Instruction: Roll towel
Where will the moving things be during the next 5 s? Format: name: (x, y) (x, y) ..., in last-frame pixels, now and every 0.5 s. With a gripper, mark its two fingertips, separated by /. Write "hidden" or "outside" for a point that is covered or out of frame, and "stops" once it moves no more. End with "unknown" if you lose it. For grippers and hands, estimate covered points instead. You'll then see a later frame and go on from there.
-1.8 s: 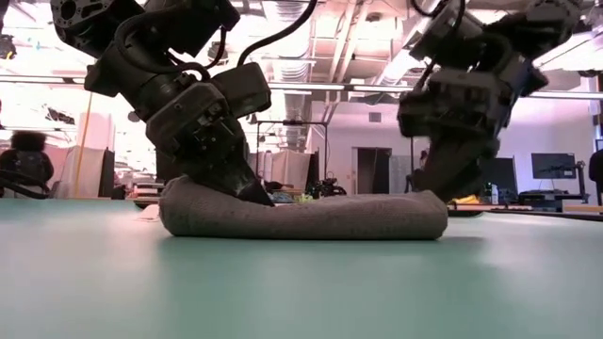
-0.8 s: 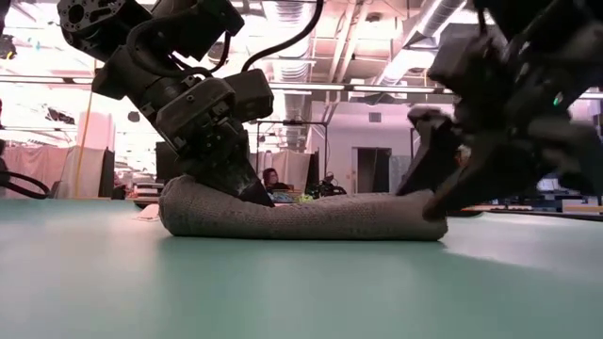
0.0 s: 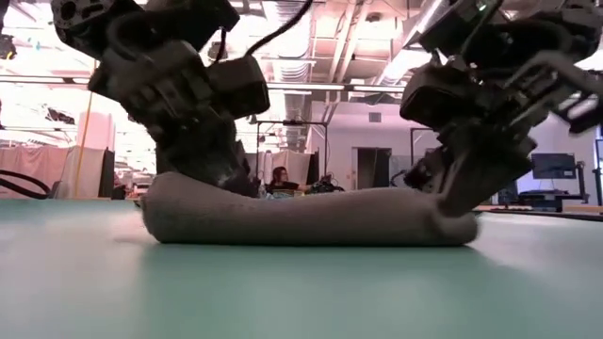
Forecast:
rolled grey towel: (305, 216) (296, 208) (294, 205) (303, 203) (311, 202) (311, 202) (310, 205) (306, 207) (304, 202) (304, 201) (296, 201)
robot's left gripper: (246, 217)/(246, 217) (181, 197)/(181, 197) (218, 148)/(218, 148) (288, 120)/(288, 120) (291, 159)/(289, 157) (285, 180)/(279, 179) (271, 200)/(271, 200) (240, 227)/(240, 226) (240, 222)/(241, 221) stops
robot's right gripper: (441, 233)/(436, 235) (456, 152)/(452, 161) (424, 221)/(424, 226) (405, 225)/(407, 230) (408, 221)/(410, 226) (408, 221)/(410, 226) (409, 223)/(411, 228) (399, 204)/(405, 226) (417, 121)/(407, 147) (406, 158)/(390, 152) (377, 219)/(367, 206)

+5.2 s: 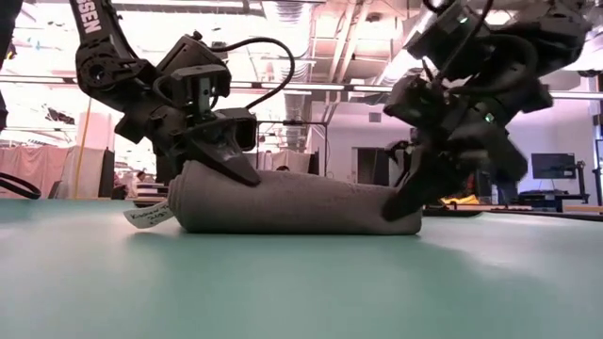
rolled grey towel: (293, 202) (330, 207) (326, 204) (324, 205) (324, 208) (324, 209) (322, 208) (318, 207) (315, 203) (333, 203) (336, 206)
robot's left gripper: (234, 224)/(236, 213) (231, 191)/(231, 174) (262, 119)/(260, 106) (317, 164)/(316, 155) (300, 209)/(301, 204) (296, 225)/(297, 222) (293, 224)/(294, 224) (293, 222)/(293, 222) (305, 172)/(305, 171) (282, 195)/(281, 193) (318, 140)/(316, 134)
robot's right gripper: (375, 220)/(373, 219) (422, 214)/(420, 220) (413, 225)/(412, 230) (406, 226)/(407, 231) (390, 218)/(393, 231) (396, 158)/(400, 191) (406, 166)/(391, 164) (398, 236)/(386, 218) (411, 245)/(407, 247) (448, 248)/(448, 257) (440, 251)/(442, 260)

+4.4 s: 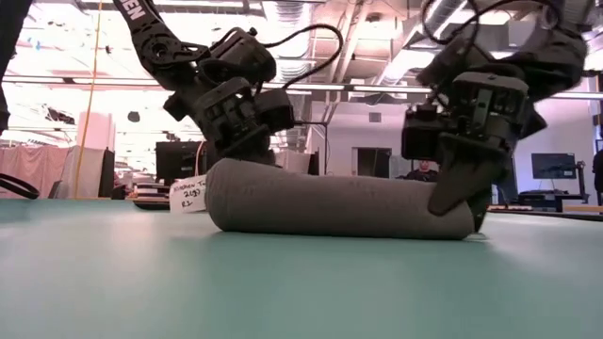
rolled grey towel: (333, 202) (336, 205) (339, 209) (340, 211) (336, 211) (334, 212) (344, 208) (372, 205) (370, 208) (368, 211) (365, 211)
robot's left gripper: (286, 189)/(286, 188) (315, 139)/(314, 133) (304, 212)/(304, 211) (295, 220)/(295, 220) (296, 218)/(296, 218) (300, 213)/(300, 213) (301, 208)/(301, 208) (330, 143)/(330, 143) (348, 119)/(348, 119) (319, 198)/(319, 198) (307, 211)/(307, 211)
robot's right gripper: (443, 244)/(442, 253) (441, 251)/(444, 260) (430, 244)/(436, 260) (425, 194)/(437, 229) (444, 138)/(414, 147) (422, 229)/(398, 206) (412, 240)/(408, 238) (498, 223)/(493, 233) (460, 213)/(462, 222) (439, 213)/(442, 231) (428, 141)/(418, 175)

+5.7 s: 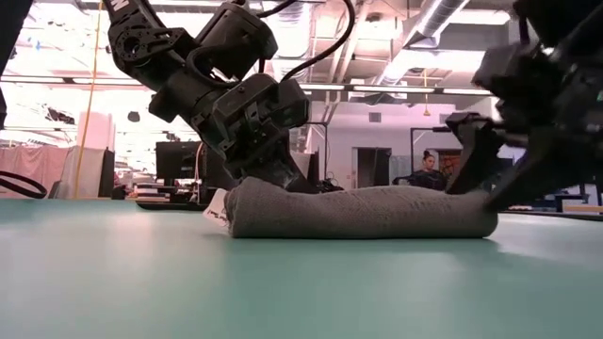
rolled grey towel: (361, 211) (338, 207) (349, 202) (359, 203) (360, 201) (345, 194) (326, 194) (312, 199) (303, 202) (299, 204) (286, 208)
robot's left gripper: (312, 205)/(312, 205) (311, 199)/(311, 199) (336, 149)/(336, 149) (380, 231)/(380, 231) (392, 226)/(392, 226) (389, 156)/(389, 156) (349, 180)/(349, 180) (275, 220)/(275, 220) (243, 111)/(243, 111) (287, 170)/(287, 170) (232, 228)/(232, 228)
robot's right gripper: (475, 213)/(438, 198) (432, 257)/(421, 246) (485, 236)/(474, 234) (487, 234)/(474, 232) (516, 203)/(497, 206) (483, 228)/(473, 238) (450, 226)/(446, 237) (435, 239)/(437, 248) (435, 266)/(438, 275) (421, 258)/(424, 268) (395, 212)/(405, 246)

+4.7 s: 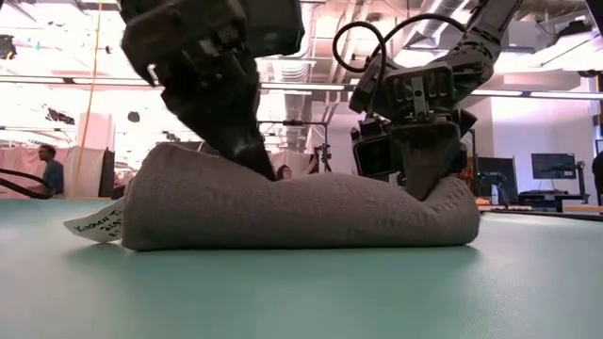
rolled grey towel: (296, 204) (279, 210) (279, 210) (256, 206) (242, 198) (246, 204) (247, 206) stops
robot's left gripper: (272, 182)/(272, 182) (223, 235)/(223, 235) (221, 243)/(221, 243) (208, 228)/(208, 228) (174, 142)/(174, 142) (140, 156)/(140, 156) (192, 161)/(192, 161) (179, 170)/(179, 170) (128, 189)/(128, 189) (200, 90)/(200, 90) (246, 132)/(246, 132)
robot's right gripper: (410, 248)/(415, 266) (396, 171)/(403, 202) (416, 106)/(403, 141) (355, 221)/(356, 229) (346, 251)/(346, 253) (349, 223)/(346, 225) (402, 115)/(392, 125) (360, 171)/(361, 177) (390, 232)/(389, 231) (389, 105)/(385, 114) (487, 179)/(477, 190)

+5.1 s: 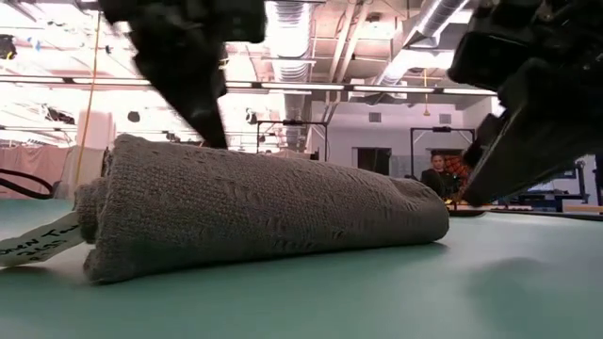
rolled grey towel: (252, 206) (230, 205) (131, 204) (88, 202) (84, 202) (81, 202) (78, 202) stops
robot's left gripper: (226, 146)/(226, 146) (142, 167)/(142, 167) (13, 167)/(13, 167) outside (178, 128)/(178, 128) (156, 208)/(156, 208) (175, 154)/(175, 154) (166, 171)/(166, 171) (153, 205)/(153, 205) (175, 148)/(175, 148) (140, 195)/(140, 195)
robot's right gripper: (468, 194)/(458, 204) (341, 255)/(340, 255) (282, 232)/(281, 229) (221, 223)/(222, 221) (299, 197)/(296, 198) (310, 191)/(307, 190) (311, 168)/(308, 169) (158, 10)/(163, 18) (95, 220)/(97, 219) (95, 134)/(97, 134) outside

